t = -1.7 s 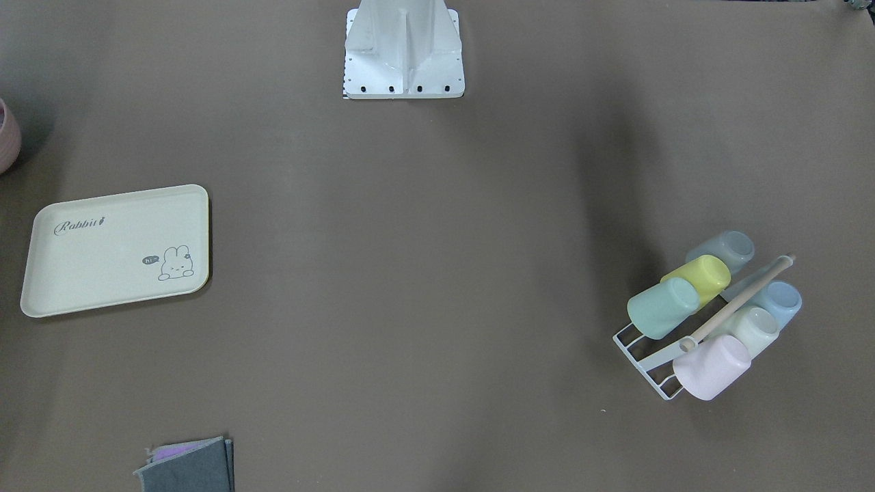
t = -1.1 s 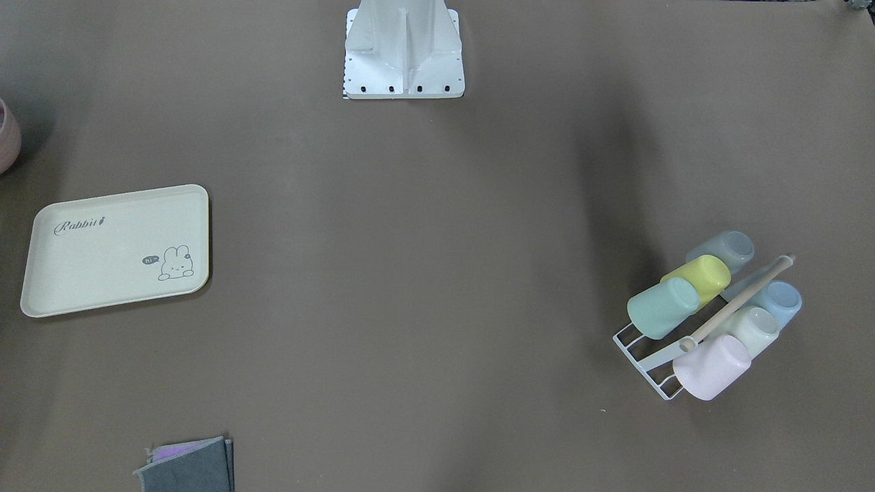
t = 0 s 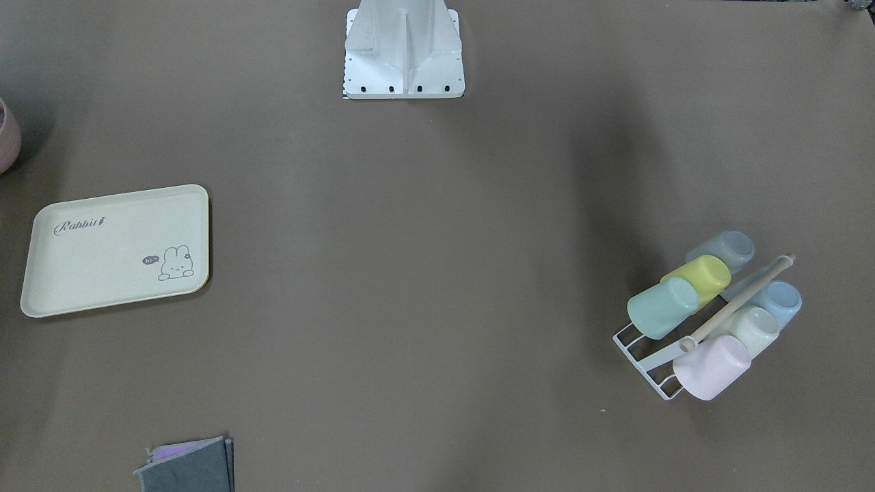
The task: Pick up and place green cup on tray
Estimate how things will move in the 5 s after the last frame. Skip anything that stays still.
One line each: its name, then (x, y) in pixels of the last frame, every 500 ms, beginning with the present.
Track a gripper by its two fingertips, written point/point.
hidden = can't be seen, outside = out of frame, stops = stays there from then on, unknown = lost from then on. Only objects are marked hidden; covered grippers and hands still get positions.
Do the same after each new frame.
robot's left gripper: outside outside outside outside/(824, 187) (821, 230)/(757, 198) (753, 237)/(694, 201) (735, 240)/(675, 202) (733, 254)/(672, 219) (727, 267)/(674, 237) (736, 283)/(696, 258) (687, 278)/(682, 256)
robot's right gripper: outside outside outside outside (13, 251)/outside (39, 252)/outside (52, 252)/(10, 248) (54, 251)/(19, 248) (51, 247)/(20, 246) stops

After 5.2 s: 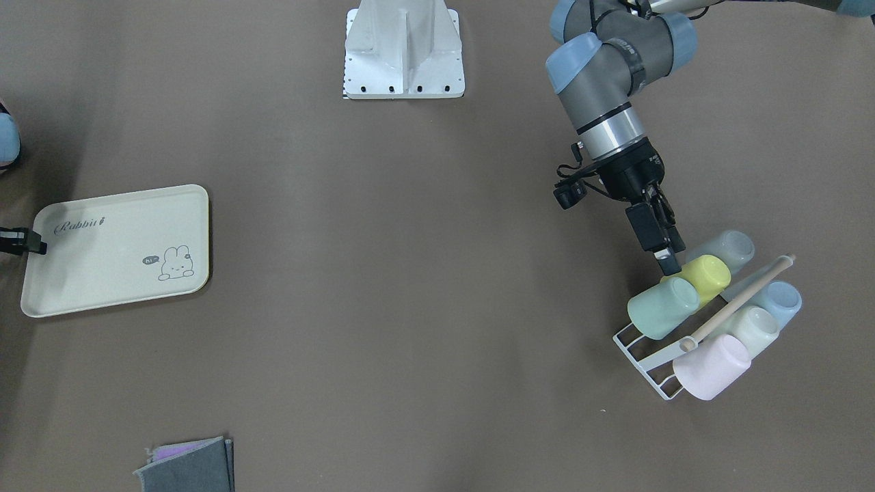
white rabbit tray: (118, 250) (163, 243) (209, 236) (255, 229) (312, 224) (371, 219) (409, 217) (415, 218) (419, 218) stops
robot's left gripper: (675, 273)/(680, 253) (662, 272)/(681, 253) (653, 283)/(676, 263) (643, 295)/(667, 272) (644, 311)/(668, 288) (654, 319)/(677, 296) (653, 323)/(676, 299) (651, 327)/(675, 303) (651, 328)/(674, 305) (656, 328)/(673, 311) (658, 325)/(676, 308)
robot's right gripper: (45, 246)/(24, 247) (45, 247)/(40, 247) (57, 239)/(54, 239) (160, 215)/(158, 216) (266, 198)/(264, 199) (307, 200)/(304, 200) (332, 205)/(330, 205) (338, 203)/(336, 204) (343, 199)/(341, 200) (343, 201)/(325, 204) (263, 242)/(219, 243)

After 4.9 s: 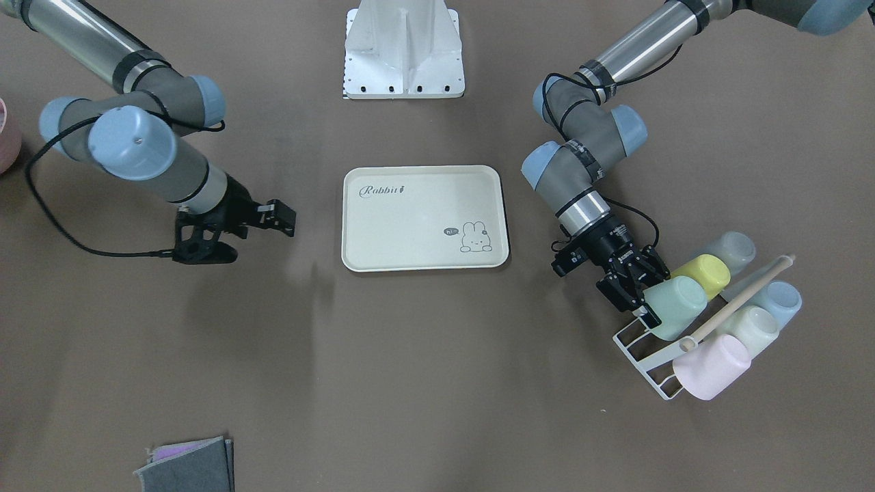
green cup: (673, 306) (681, 288) (689, 270) (677, 255) (643, 244) (602, 228) (536, 200) (469, 171) (414, 151) (416, 169) (417, 188)
robot's left gripper: (657, 326)/(675, 308) (664, 317)/(684, 300) (673, 298)/(696, 281) (672, 266)/(699, 252) (639, 242)/(660, 241) (580, 237)/(591, 244) (521, 221)/(518, 220) (453, 189)/(441, 171) (406, 165)/(394, 137) (402, 194)/(391, 163) (417, 209)/(405, 179)
robot's right gripper: (287, 232)/(247, 234) (152, 273)/(100, 273) outside outside outside outside outside outside outside outside outside

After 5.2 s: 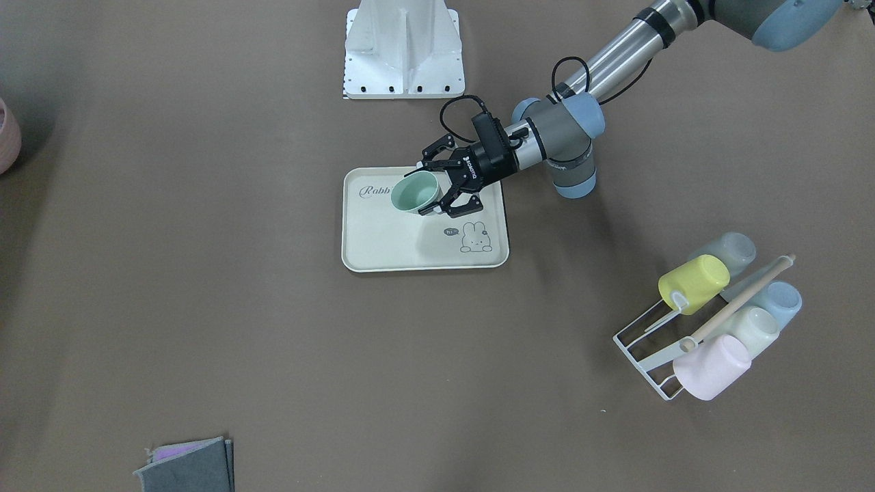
green cup: (417, 194) (413, 196) (411, 199) (414, 204) (422, 207) (438, 204) stops
robot's left gripper: (417, 210)/(405, 180) (411, 209)/(399, 179) (411, 215)/(399, 186) (413, 221)/(400, 193) (428, 228)/(410, 192) (441, 228)/(421, 189) (439, 220)/(418, 180) (426, 219)/(402, 181) (433, 235)/(403, 200) (482, 259)/(440, 229) (543, 265)/(492, 243)

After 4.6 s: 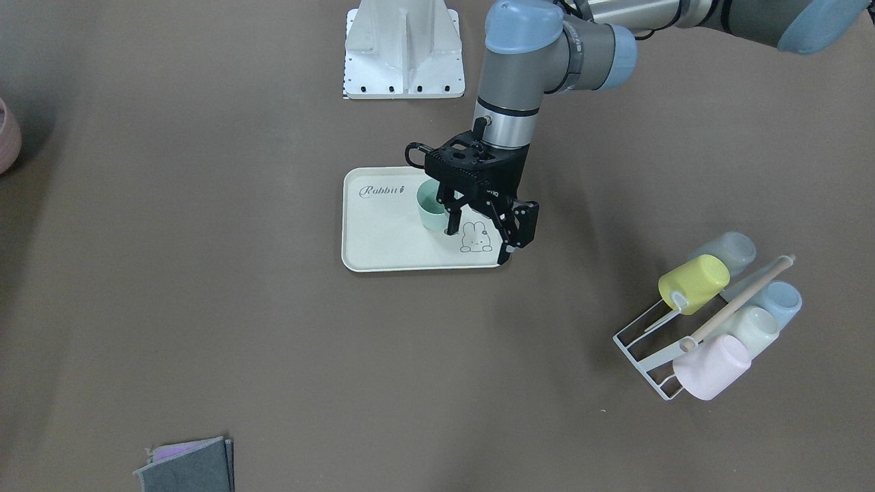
robot's left gripper: (498, 261)/(453, 233) (547, 264)/(496, 242) (597, 267)/(543, 236) (726, 254)/(662, 222) outside/(815, 219) outside outside outside outside outside outside

